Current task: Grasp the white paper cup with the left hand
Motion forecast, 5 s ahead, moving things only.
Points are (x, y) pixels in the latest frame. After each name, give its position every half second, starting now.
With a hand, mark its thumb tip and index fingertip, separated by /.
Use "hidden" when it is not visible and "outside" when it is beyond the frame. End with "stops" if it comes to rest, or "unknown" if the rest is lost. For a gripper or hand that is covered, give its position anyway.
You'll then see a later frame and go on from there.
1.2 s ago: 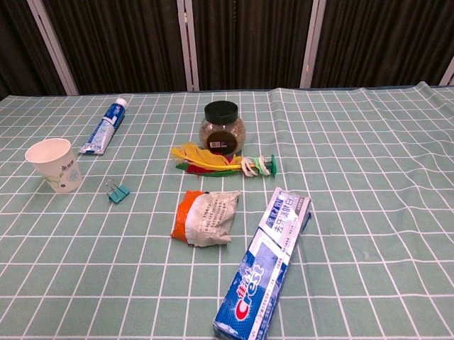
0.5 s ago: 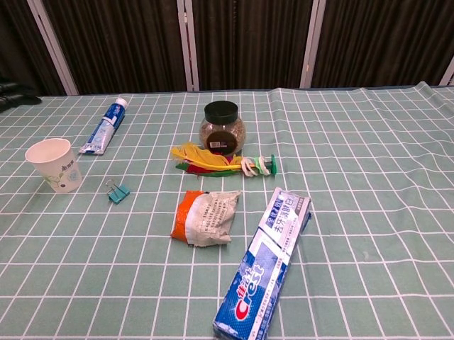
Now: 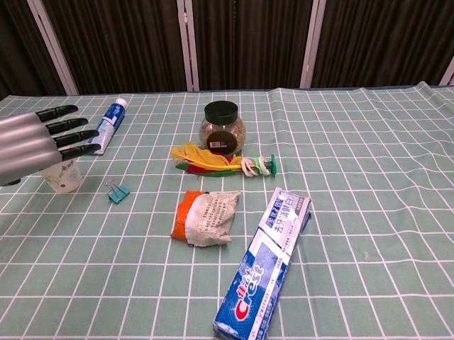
white paper cup: (55, 165) (55, 165) (54, 165) (40, 172) (33, 190) (37, 193) (43, 188) (45, 186) (37, 188) (45, 170) (80, 145)
left robot hand: (20, 181)/(78, 108) (35, 176)/(80, 117) (34, 174)/(67, 124) (32, 185)/(46, 144) (22, 204)/(54, 154) (17, 210)/(69, 146) (26, 213)/(70, 144) (38, 217)/(64, 144) (34, 214)/(52, 152) (52, 191)/(66, 154) (82, 146)/(83, 117)

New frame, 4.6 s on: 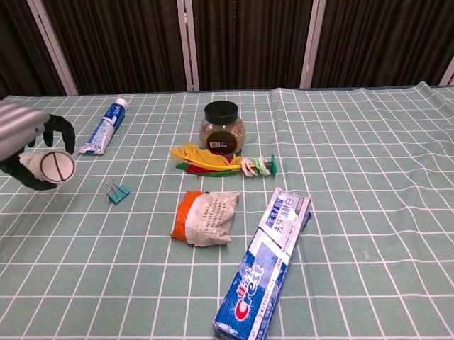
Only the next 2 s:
white paper cup: (47, 166) (89, 140) (102, 161) (111, 181) (111, 181)
left robot hand: (57, 186)/(70, 154) (89, 136)/(87, 108) (101, 156)/(100, 130) (111, 176)/(118, 151) (74, 154)/(77, 85)

